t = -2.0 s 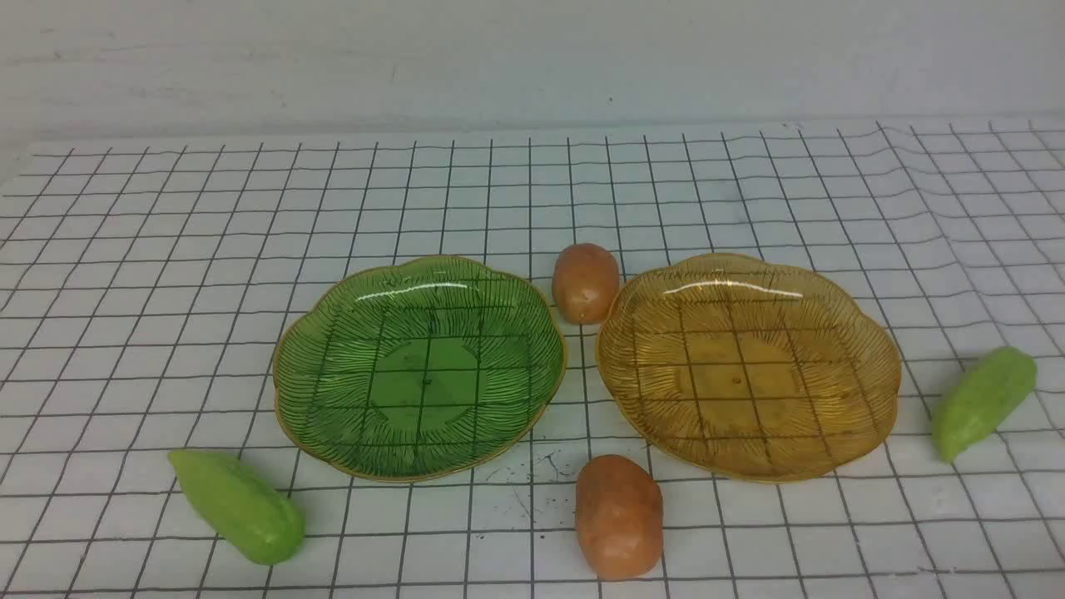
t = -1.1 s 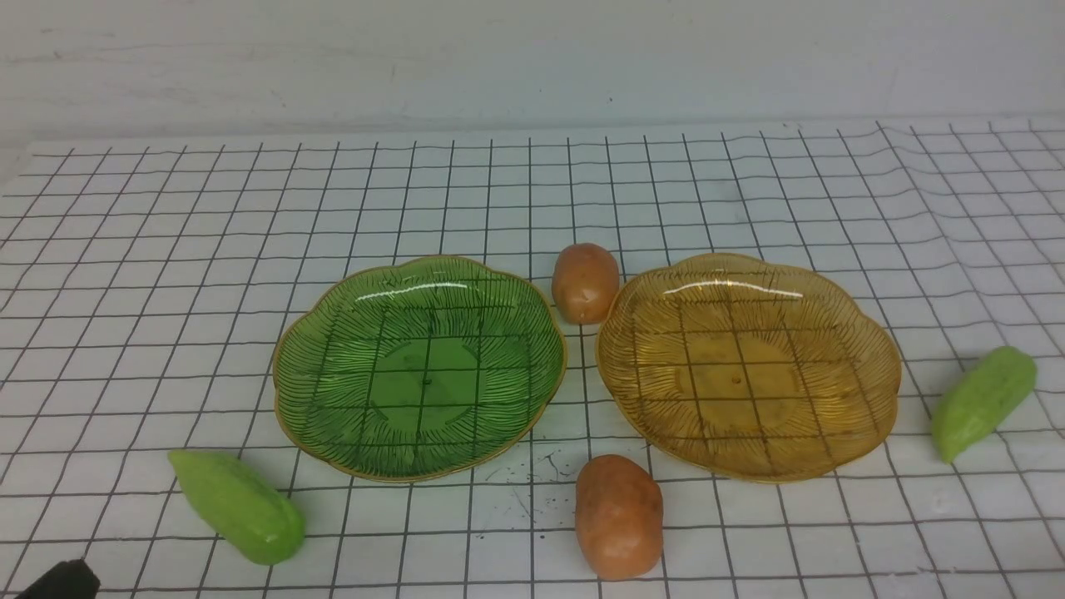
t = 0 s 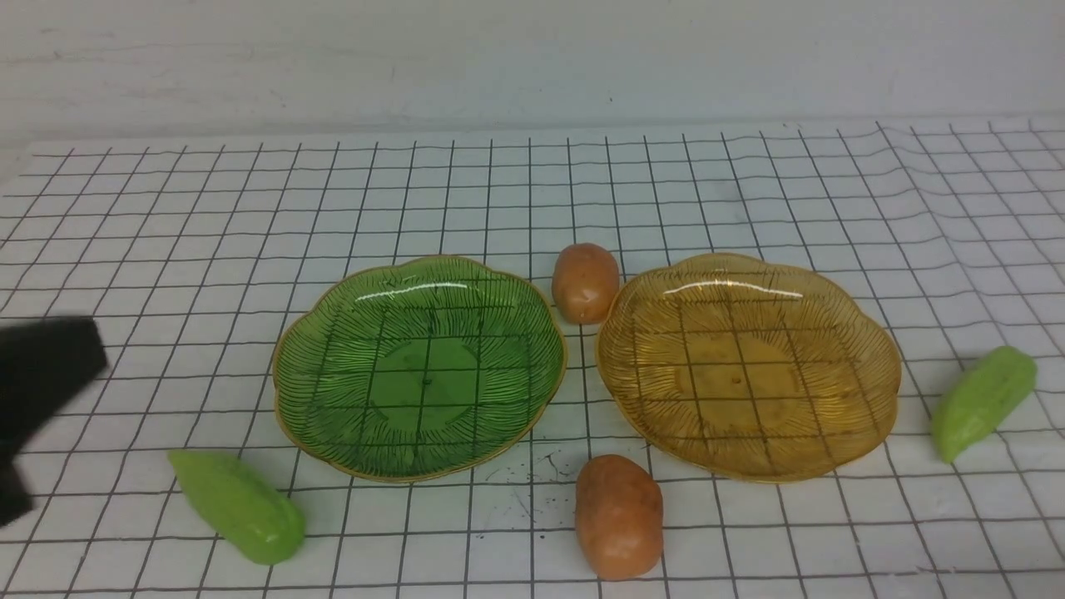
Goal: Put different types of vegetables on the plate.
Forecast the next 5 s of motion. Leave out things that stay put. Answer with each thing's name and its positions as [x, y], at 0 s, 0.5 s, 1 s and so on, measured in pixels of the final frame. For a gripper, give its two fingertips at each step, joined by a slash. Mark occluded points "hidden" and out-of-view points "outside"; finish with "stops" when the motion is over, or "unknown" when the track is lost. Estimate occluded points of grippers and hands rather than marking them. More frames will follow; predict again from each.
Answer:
pointed green gourd: [240, 506] [240, 506] [240, 506] [240, 506] [223, 511] [278, 462] [389, 375] [435, 366] [430, 373] stops
ridged green gourd: [983, 401] [983, 401] [983, 401] [983, 401] [983, 401] [983, 401] [983, 401] [983, 401] [1014, 398] [800, 372] [522, 339]
robot's left gripper: [48, 305]/[48, 305] [115, 455]/[116, 455] [211, 484]/[211, 483] [169, 481]/[229, 446] [191, 509]/[248, 470] [236, 342]/[288, 330] [383, 313]/[425, 302] [381, 320]/[446, 303] [415, 271]/[416, 271] [231, 297]/[231, 297] [180, 400]/[180, 400]
robot's right gripper: outside outside outside [1012, 448]/[1012, 448] [1014, 456]/[1014, 456] outside outside [982, 355]/outside [982, 384]/[1029, 406] [874, 168]/[917, 193] [495, 301]/[539, 311]

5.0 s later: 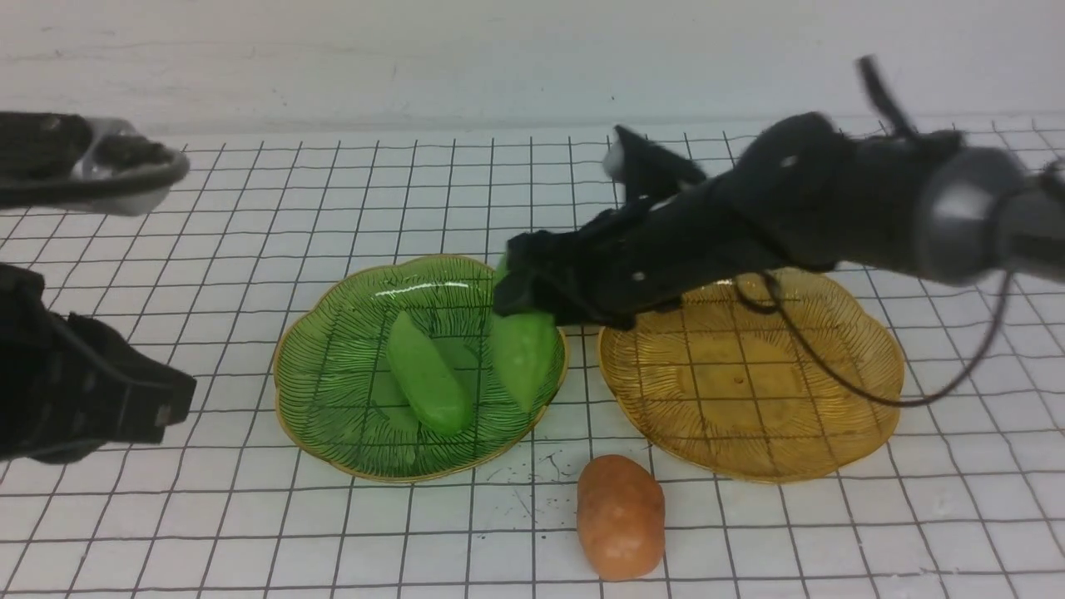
ridged green gourd: [522, 339] [509, 364] stops
brown potato: [619, 516] [619, 516] [619, 516] [619, 516] [637, 483] [682, 402] [817, 333] [767, 336] [682, 324] [712, 355] [723, 366]
robot's left gripper: [180, 400]/[180, 400] [153, 408]/[153, 408] [142, 430]/[142, 430] [126, 431]/[126, 431] [126, 431]/[126, 431] [125, 431]/[125, 431] [171, 452]/[171, 452] [299, 383]/[299, 383] [474, 239]/[474, 239] [543, 217]/[586, 226] [560, 244]/[617, 259]
robot's right gripper: [495, 301]/[539, 311] [486, 312]/[547, 324] [570, 362]/[651, 346] [578, 510]/[654, 485] [581, 523]/[657, 501] [560, 470]/[632, 449] [787, 325]/[858, 323] [801, 326]/[880, 324] [922, 167]/[941, 167] outside outside

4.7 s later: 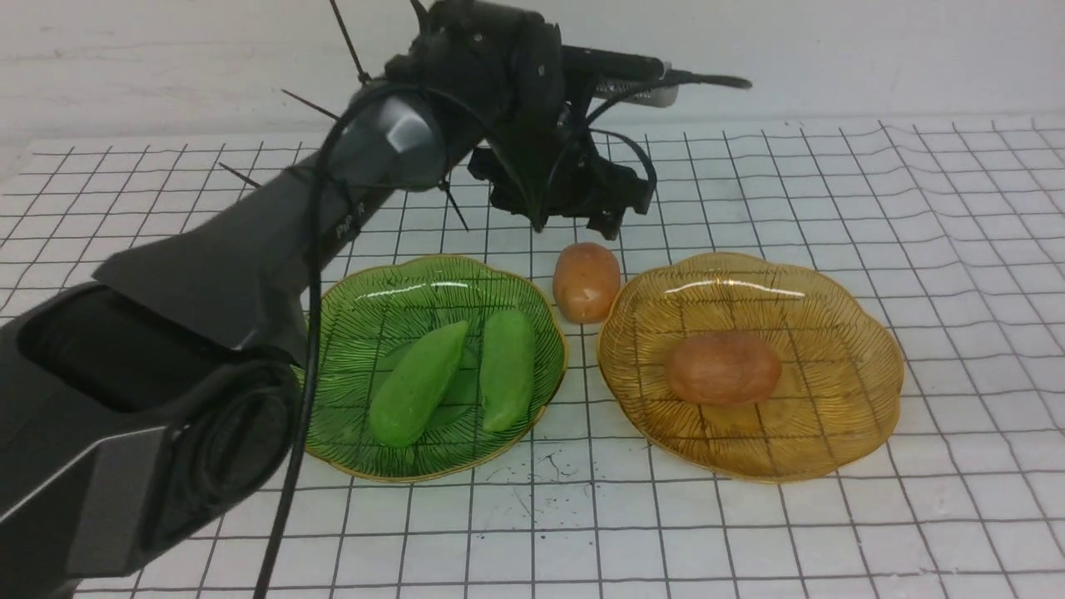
brown potato: [724, 368] [723, 366] [722, 364] [730, 363] [745, 368] stops
brown potato: [586, 283] [584, 266] [582, 248] [623, 284] [660, 353] [668, 360] stops
robot's left gripper: [556, 218]/[613, 231] [560, 252]/[616, 265] [564, 270]/[614, 280] [632, 259]/[682, 279] [656, 316]/[712, 345] [693, 207]/[696, 208] [576, 70]/[576, 70] [401, 292]/[401, 292] [184, 363]/[184, 363] outside [19, 477]/[19, 477]

